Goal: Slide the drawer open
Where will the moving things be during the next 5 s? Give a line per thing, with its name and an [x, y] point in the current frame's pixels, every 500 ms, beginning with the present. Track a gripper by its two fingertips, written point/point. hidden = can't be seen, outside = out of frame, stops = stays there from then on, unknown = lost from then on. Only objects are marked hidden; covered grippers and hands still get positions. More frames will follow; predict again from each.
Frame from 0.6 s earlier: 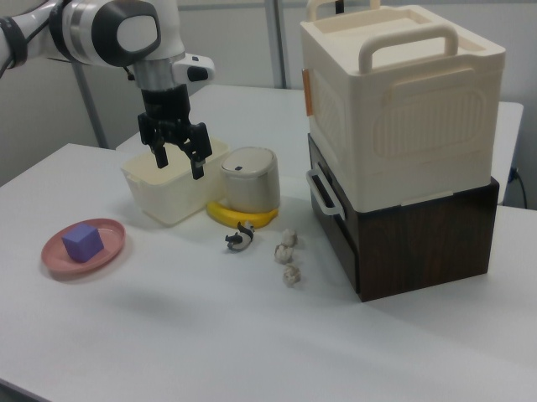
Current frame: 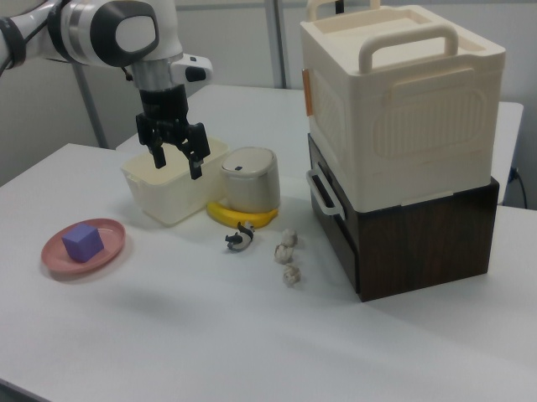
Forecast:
wooden drawer with white handle: [332, 211] [332, 211] [332, 211] [332, 211] [332, 211] [332, 211] [332, 211] [332, 211] [315, 208] [296, 205] [290, 205]
dark wooden cabinet: [404, 218] [404, 218] [404, 218] [404, 218] [404, 218] [404, 218] [404, 218] [404, 218] [399, 219] [393, 220] [392, 221]
large cream box with handles: [400, 107] [400, 107] [400, 107] [400, 107] [400, 107] [400, 107] [400, 107] [400, 107] [395, 108] [389, 109] [388, 109]
gripper: [197, 177]/[164, 167] [197, 177]/[164, 167] [201, 183]/[168, 173] [213, 178]/[179, 171] [269, 151]/[231, 155] [301, 165]/[266, 177] [330, 185]/[298, 197] [323, 194]/[303, 203] [314, 197]/[307, 200] [235, 204]/[230, 206] [224, 195]/[198, 199]

